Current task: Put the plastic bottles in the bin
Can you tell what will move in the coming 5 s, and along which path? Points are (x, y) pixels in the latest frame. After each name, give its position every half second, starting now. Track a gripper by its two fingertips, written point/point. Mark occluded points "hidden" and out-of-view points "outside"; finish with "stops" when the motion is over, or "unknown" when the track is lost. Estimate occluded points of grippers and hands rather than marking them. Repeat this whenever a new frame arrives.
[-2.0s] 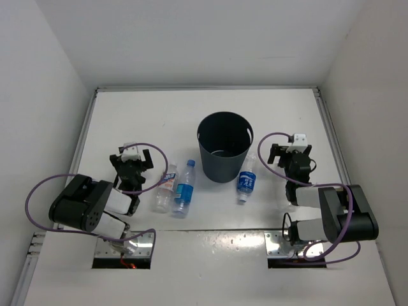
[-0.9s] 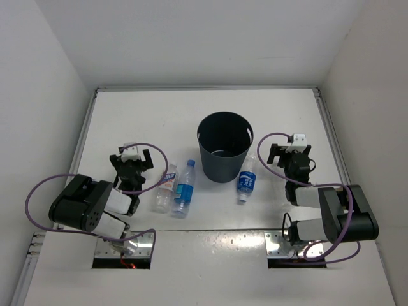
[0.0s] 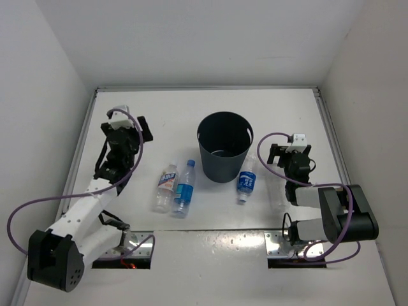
bottle with white and orange label: (166, 187) (166, 187) (165, 186) (163, 176) (184, 124) (207, 100) (217, 136) (217, 155) stops
robot's left gripper: (123, 127)/(147, 124) (150, 166)/(171, 167) (157, 177)/(177, 179) (155, 165)/(169, 166) (162, 92)/(177, 91) (207, 91)/(222, 96) (209, 121)/(230, 130) (176, 85)/(203, 88) (156, 147)/(178, 144) (166, 171)/(186, 171) (172, 176)/(190, 178)

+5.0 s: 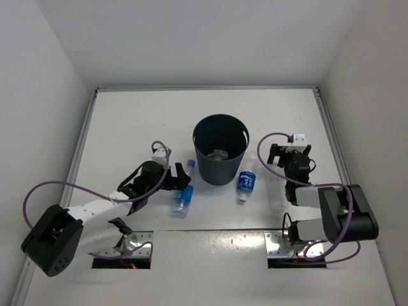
bottle with blue cap and light blue label: (184, 190) (184, 190) (185, 185) (176, 132) (188, 87) (223, 113) (224, 129) (220, 131) (225, 136) stops
robot's left gripper: (172, 176)/(190, 178) (178, 179)/(193, 182) (182, 175)/(191, 178) (169, 130)/(182, 132) (177, 80)/(190, 81) (219, 105)/(231, 110) (210, 116)/(231, 126) (167, 89)/(194, 92) (151, 130)/(176, 132) (160, 151)/(183, 154) (162, 158)/(184, 162)
robot's right gripper: (271, 148)/(293, 149) (271, 148)/(293, 149) (271, 148)/(293, 149) (271, 148)/(293, 149) (271, 148)/(293, 149) (271, 148)/(293, 149) (271, 148)/(293, 149) (279, 118)/(302, 123) (272, 153)/(295, 159) (266, 173)/(287, 180) (268, 175)/(281, 180)

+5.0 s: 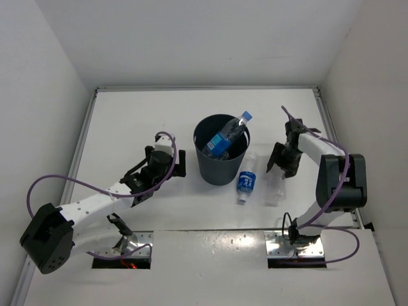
clear unlabelled bottle: (276, 180) (273, 125) (253, 104) (229, 121) (211, 129) stops
bottle with white cap and dark blue label: (247, 178) (247, 178) (247, 178) (247, 178) (247, 178) (247, 178) (247, 178) (250, 178) (259, 177) (270, 152) (256, 120)
robot's right gripper: (269, 172)/(282, 178) (273, 101)/(287, 106) (223, 98)/(239, 97) (212, 128)/(227, 125) (211, 115)/(237, 113) (266, 96)/(293, 106) (268, 152)/(286, 166) (245, 171)/(261, 183) (249, 171)/(258, 180) (279, 136)/(289, 146) (265, 104)/(279, 109)

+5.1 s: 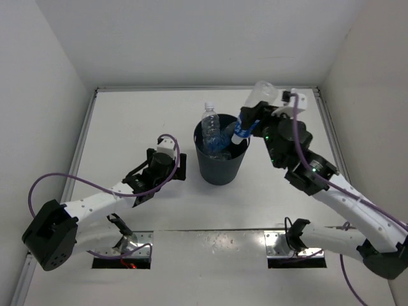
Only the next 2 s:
bottle with white cap and dark blue label: (252, 112) (229, 133) (234, 147) stops
robot's right gripper: (245, 107)/(261, 109) (217, 127)/(241, 126) (227, 99)/(256, 101) (276, 117)/(300, 131) (271, 158)/(292, 173)

